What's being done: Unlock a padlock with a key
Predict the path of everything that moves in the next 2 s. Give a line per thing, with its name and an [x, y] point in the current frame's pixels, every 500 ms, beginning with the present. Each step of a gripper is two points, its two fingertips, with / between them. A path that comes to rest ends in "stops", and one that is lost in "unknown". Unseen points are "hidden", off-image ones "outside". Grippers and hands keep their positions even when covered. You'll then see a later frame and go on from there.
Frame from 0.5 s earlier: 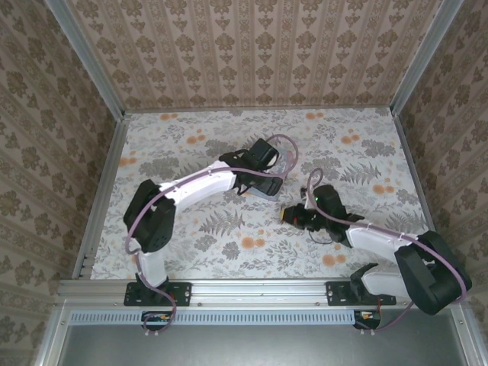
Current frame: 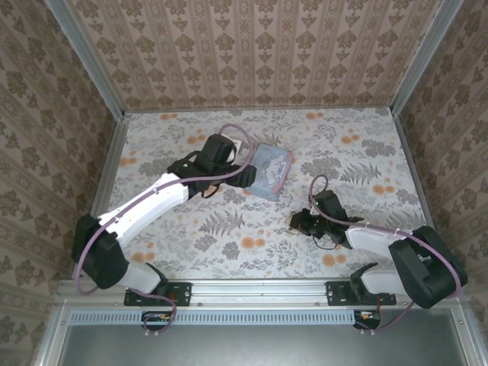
robot's left gripper: [228, 165]/[252, 170] [192, 166]/[218, 165] [148, 164]/[177, 159] [138, 178]/[165, 173] [147, 174]/[173, 172]
robot's right gripper: [290, 221]/[291, 222] [303, 189]/[322, 201] [336, 157]/[363, 165] [336, 168]/[363, 171] [330, 165]/[357, 165]

